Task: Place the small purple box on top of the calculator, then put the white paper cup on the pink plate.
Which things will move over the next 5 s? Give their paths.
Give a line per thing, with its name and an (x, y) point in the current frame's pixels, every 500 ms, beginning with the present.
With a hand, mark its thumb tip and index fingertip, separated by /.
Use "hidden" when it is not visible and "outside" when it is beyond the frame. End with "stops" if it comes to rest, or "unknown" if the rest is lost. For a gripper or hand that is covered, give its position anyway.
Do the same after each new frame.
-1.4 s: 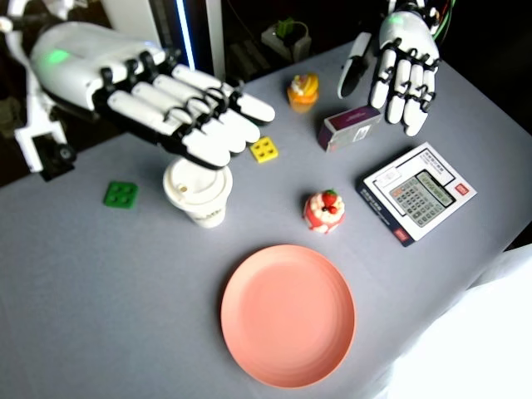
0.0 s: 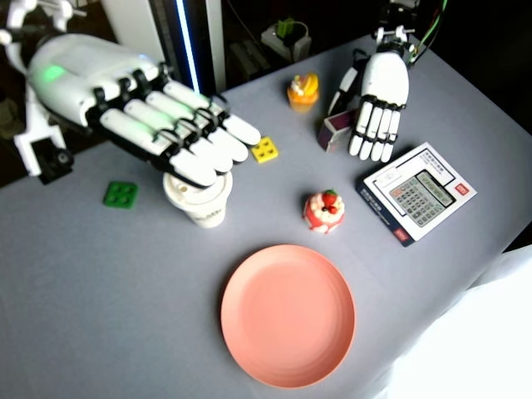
small purple box: (350, 128) (357, 121) (392, 138) (426, 158) (426, 168) stops
white paper cup: (199, 190) (199, 190) (199, 190) (199, 190) (199, 190) (199, 190) (199, 190) hidden (209, 188) (241, 215) hidden
left robot hand: (178, 129)/(257, 139) (176, 129)/(255, 140) (175, 128)/(254, 138) (174, 126)/(253, 136) (172, 126)/(251, 136) (174, 127)/(246, 142) (192, 132)/(250, 154) (200, 154)/(257, 189) (198, 163)/(252, 194) (230, 196)/(293, 229) (265, 255)/(331, 292)
right robot hand: (331, 115)/(353, 153) (349, 108)/(362, 140) (380, 130)/(404, 153) (406, 154)/(448, 171) (397, 157)/(462, 188) (396, 134)/(488, 160) (391, 108)/(498, 122) (393, 105)/(502, 117) stops

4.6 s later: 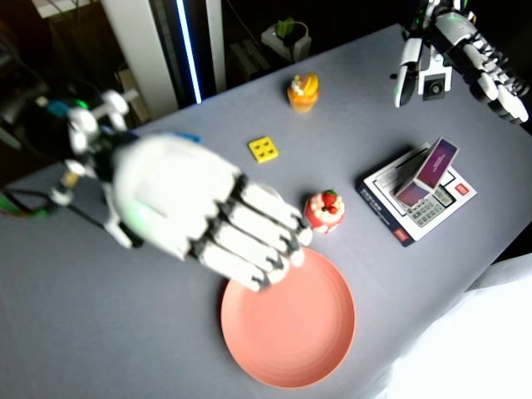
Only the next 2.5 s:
white paper cup: (251, 224) hidden (289, 298) (294, 296) (299, 294) (302, 293)
left robot hand: (240, 206)/(307, 239) (272, 268)/(338, 305) (270, 254)/(362, 333) (269, 223)/(356, 296) (268, 193)/(350, 258) (268, 175)/(346, 235)

